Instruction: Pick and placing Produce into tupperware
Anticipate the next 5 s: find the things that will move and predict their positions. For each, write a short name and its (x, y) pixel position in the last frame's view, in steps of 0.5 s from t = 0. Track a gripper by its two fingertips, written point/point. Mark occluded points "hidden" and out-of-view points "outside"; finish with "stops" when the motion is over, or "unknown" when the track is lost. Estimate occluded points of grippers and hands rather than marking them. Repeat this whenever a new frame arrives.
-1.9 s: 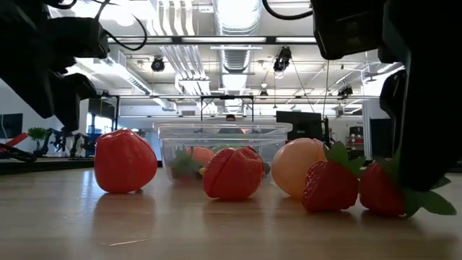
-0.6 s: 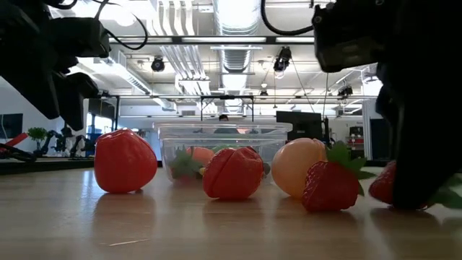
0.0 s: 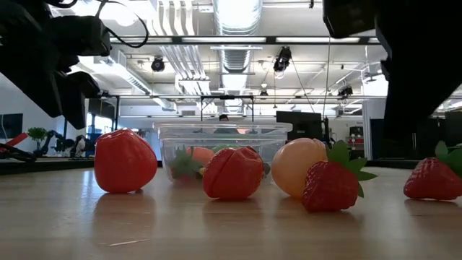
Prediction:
dark red strawberry with leaves: (438, 177) (459, 180) stops
robot's left gripper: (81, 127)/(59, 115) (81, 126)/(60, 115) (84, 125)/(63, 113) (86, 125)/(67, 114) (89, 124)/(71, 114) (89, 124)/(70, 114) (93, 122)/(75, 110) (95, 120)/(77, 108) (95, 120)/(77, 108) (95, 120)/(77, 108) (101, 115)/(89, 98)
robot's right gripper: (388, 138)/(389, 142) (430, 147)/(434, 140) outside/(437, 131) outside/(429, 136) outside/(447, 163) outside outside outside outside outside (446, 200)/(452, 195)

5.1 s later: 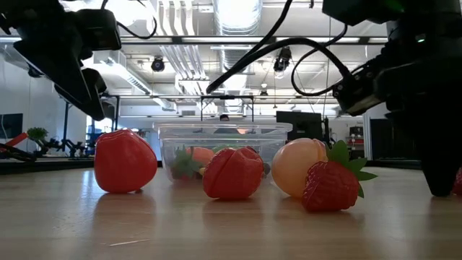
dark red strawberry with leaves: (461, 181) hidden hidden hidden hidden (426, 133) (291, 107) (222, 157) stops
robot's left gripper: (102, 117)/(89, 100) (106, 125)/(94, 110) (108, 125)/(96, 110) (108, 126)/(96, 110) (108, 126)/(96, 110) (107, 126)/(95, 110) (99, 130)/(85, 115) (87, 126)/(73, 110) (98, 122)/(80, 107) (87, 105)/(41, 85) (127, 77)/(112, 46)
robot's right gripper: (453, 200)/(456, 195) outside outside outside outside outside (268, 87)/(279, 94) (215, 99)/(232, 111) (226, 53)/(246, 64) (288, 10)/(316, 27) (343, 3)/(360, 16)

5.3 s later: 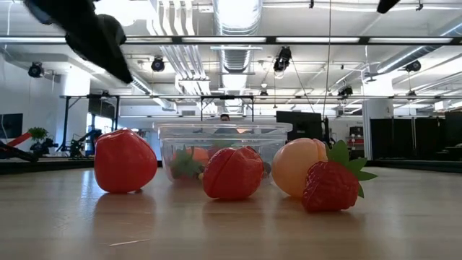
red apple: (125, 161) (125, 161) (127, 161) (129, 161) (141, 160) (143, 160) (121, 126) (157, 110) (196, 114) (195, 132) (198, 141)
robot's left gripper: (133, 78)/(120, 55) (124, 104)/(112, 98) (121, 120)/(109, 121) (134, 141)/(130, 147) (146, 151)/(146, 160) (148, 150)/(146, 158) (116, 139)/(105, 144) (164, 61)/(168, 53) (193, 121)/(200, 117) (195, 120)/(202, 119) (156, 82)/(159, 71)
robot's right gripper: outside/(378, 12) (392, 16)/(406, 27) (393, 20)/(407, 30) (394, 21)/(407, 30) (396, 21)/(409, 30) (396, 21)/(409, 30) (397, 22)/(408, 30) (392, 23)/(406, 31) (374, 21)/(401, 32) (365, 21)/(395, 32) (395, 20)/(403, 46)

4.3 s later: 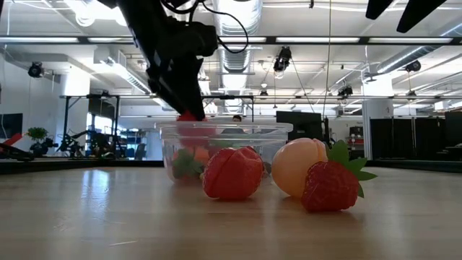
red apple: (194, 129) (197, 138) (199, 145) stops
orange peach: (300, 168) (300, 168) (300, 168) (300, 168) (301, 167) (304, 167) (307, 166) (309, 166) (309, 166) (310, 166) (304, 146)
robot's left gripper: (195, 121)/(202, 119) (171, 95)/(174, 89) (126, 88)/(134, 73) (81, 112)/(85, 96) (82, 113)/(88, 98) (83, 113)/(88, 98) (83, 113)/(89, 98) (84, 113)/(91, 98) (89, 112)/(97, 98) stops
robot's right gripper: (370, 20)/(399, 32) (391, 20)/(407, 36) (362, 70)/(390, 101) (314, 87)/(345, 122) (307, 137)/(344, 157) (294, 164)/(337, 181) (285, 147)/(323, 159) (293, 160)/(324, 167) (292, 170)/(323, 176) (298, 172)/(322, 176) (299, 170)/(318, 174)

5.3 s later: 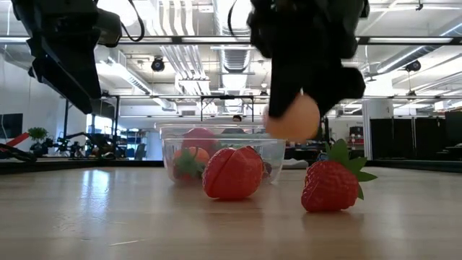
orange peach: (292, 118) (251, 88) (256, 123) (257, 142) (256, 145) stops
robot's left gripper: (89, 112)/(98, 98) (96, 109)/(106, 94) (99, 108)/(109, 94) (131, 94)/(135, 66) (181, 96)/(158, 69) (219, 115)/(206, 85) (231, 140)/(241, 121) (229, 157)/(242, 144) (229, 156)/(242, 146) (247, 103)/(263, 83) (236, 144)/(254, 140)
robot's right gripper: (278, 122)/(299, 138) (238, 80)/(260, 96) (238, 93)/(260, 107) (231, 66)/(260, 90) outside/(328, 20) outside/(379, 30) outside/(389, 28) outside/(392, 30) (360, 3)/(394, 33) (361, 8)/(395, 37) (362, 12)/(396, 40)

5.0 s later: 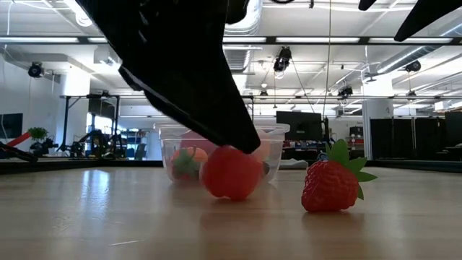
bright red strawberry with seam: (231, 173) (248, 178) (249, 178) (249, 178) (249, 178) (249, 178) (252, 165) (235, 67) (225, 107) (214, 147) (219, 149)
robot's left gripper: (236, 144)/(254, 140) (239, 147)/(260, 140) (241, 154)/(258, 142) (240, 164)/(258, 157) (247, 190)/(269, 192) (249, 194)/(269, 199) (255, 186)/(270, 187) (241, 91)/(253, 83) (206, 114)/(215, 108) (200, 119)/(212, 113) (168, 97)/(177, 81)
robot's right gripper: (362, 12)/(396, 40) (364, 15)/(397, 42) (366, 20)/(400, 46) (367, 19)/(400, 45) (367, 20)/(400, 46) (367, 20)/(400, 47) (367, 20)/(400, 47) (367, 20)/(400, 47) (368, 20)/(400, 47) (370, 21)/(401, 47) outside/(400, 39)

